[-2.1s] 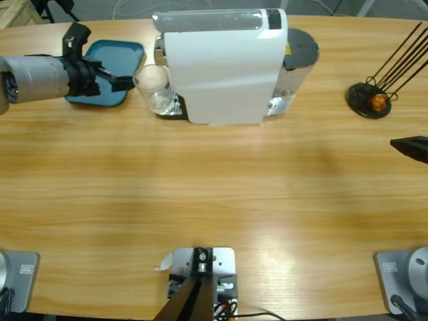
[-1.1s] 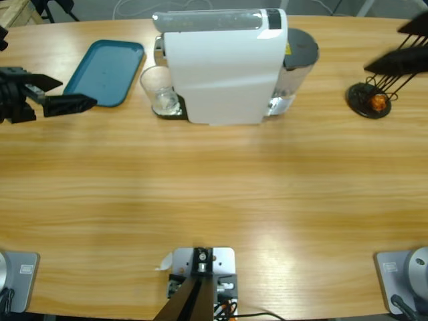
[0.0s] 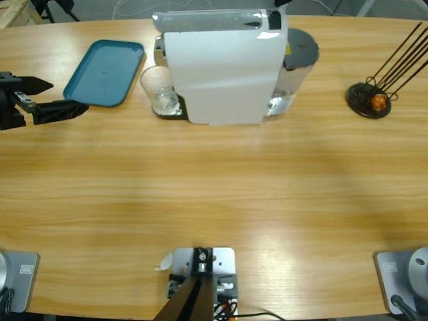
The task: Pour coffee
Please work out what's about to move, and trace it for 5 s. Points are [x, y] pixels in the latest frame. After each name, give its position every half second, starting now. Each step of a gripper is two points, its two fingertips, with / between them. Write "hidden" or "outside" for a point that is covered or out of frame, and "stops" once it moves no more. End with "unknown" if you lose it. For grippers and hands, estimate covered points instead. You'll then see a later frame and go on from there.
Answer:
robot's left gripper: [33, 79]/[66, 103] [35, 81]/[68, 104] [35, 81]/[68, 105] [35, 83]/[68, 106] [36, 84]/[69, 107] [36, 84]/[69, 107] [38, 85]/[71, 108] [45, 88]/[73, 117] [53, 96]/[80, 128] [62, 109]/[88, 142] [64, 110]/[90, 144]
robot's right gripper: outside outside [286, 1]/[286, 1] outside outside outside [299, 20]/outside [377, 133]/[403, 96] [377, 164]/[407, 120] [374, 161]/[405, 118] [369, 164]/[400, 121]

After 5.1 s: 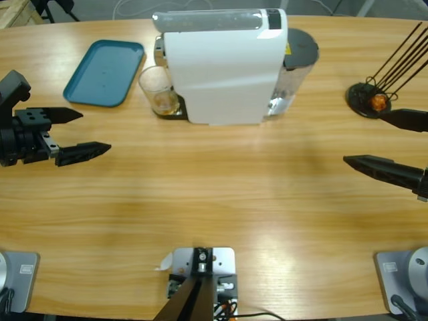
robot's left gripper: [64, 110]/[90, 144] [65, 109]/[90, 143] [66, 109]/[92, 143] [68, 110]/[93, 143] [68, 109]/[94, 143] [68, 106]/[94, 140] [63, 91]/[94, 122] [88, 74]/[120, 100] [62, 97]/[93, 126] [48, 92]/[80, 122] [59, 100]/[90, 128]
robot's right gripper: [369, 163]/[400, 121] [367, 163]/[398, 121] [366, 163]/[396, 121] [365, 162]/[396, 121] [365, 162]/[396, 121] [364, 162]/[395, 121] [360, 163]/[391, 123] stops

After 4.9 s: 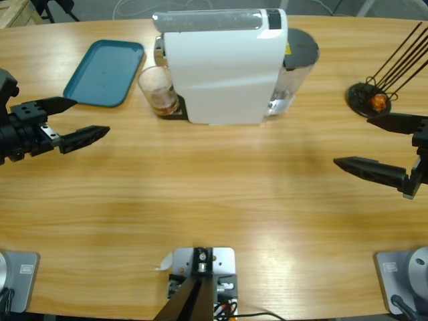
robot's left gripper: [59, 99]/[89, 128] [60, 100]/[90, 128] [66, 104]/[95, 133] [71, 107]/[99, 136] [71, 107]/[99, 136] [71, 107]/[99, 136] [72, 108]/[100, 137] [72, 108]/[100, 137] [74, 109]/[101, 138] [74, 109]/[101, 138] [80, 109]/[107, 138]
robot's right gripper: [357, 164]/[388, 124] [356, 165]/[386, 125] [352, 167]/[382, 127] [351, 169]/[380, 129] [351, 170]/[379, 129] [351, 170]/[379, 130] [351, 170]/[379, 130] [355, 167]/[380, 130] outside outside outside

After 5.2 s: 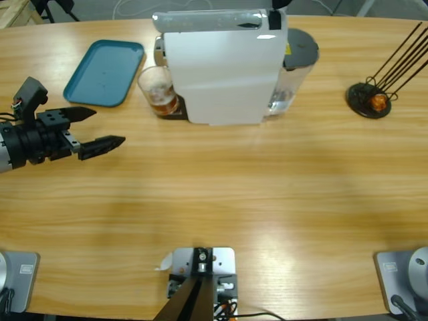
robot's left gripper: [81, 109]/[107, 138] [81, 109]/[108, 138] [81, 109]/[108, 138] [82, 110]/[108, 139] [82, 110]/[109, 139] [83, 111]/[110, 139] [84, 111]/[110, 139] [84, 111]/[110, 139] [84, 111]/[110, 140] [84, 111]/[110, 140] [95, 85]/[124, 114]
robot's right gripper: outside [283, 2]/[283, 2] outside outside outside [285, 1]/[285, 1] [277, 9]/[277, 9] [277, 20]/outside [362, 61]/[413, 16] [373, 84]/[423, 42] [363, 135]/[403, 95]

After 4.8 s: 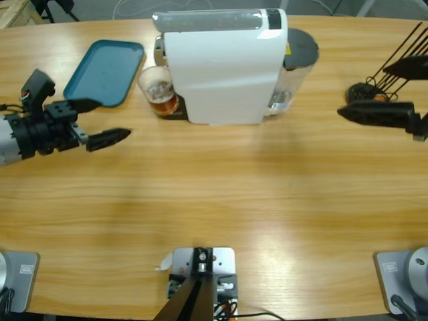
clear glass cup: [158, 90] [158, 90] [158, 89] [158, 88] [159, 88] [156, 87] [130, 79] [95, 70] [85, 70] [88, 72] [88, 72]
robot's left gripper: [87, 101]/[114, 130] [109, 81]/[137, 109] [118, 68]/[147, 92] [138, 69]/[164, 94] [148, 70]/[165, 86] [152, 73]/[164, 85] [115, 62]/[128, 71] [62, 47]/[78, 52] [68, 55]/[94, 63] [52, 47]/[80, 54] [16, 55]/[37, 90]
robot's right gripper: [362, 112]/[406, 72] [377, 151]/[416, 110] [384, 153]/[422, 111] [383, 150]/[421, 109] [382, 153]/[420, 112] [381, 152]/[419, 112] [381, 151]/[419, 110] [377, 145]/[416, 105] [373, 139]/[412, 101] [375, 136]/[415, 98] [374, 169]/[404, 121]

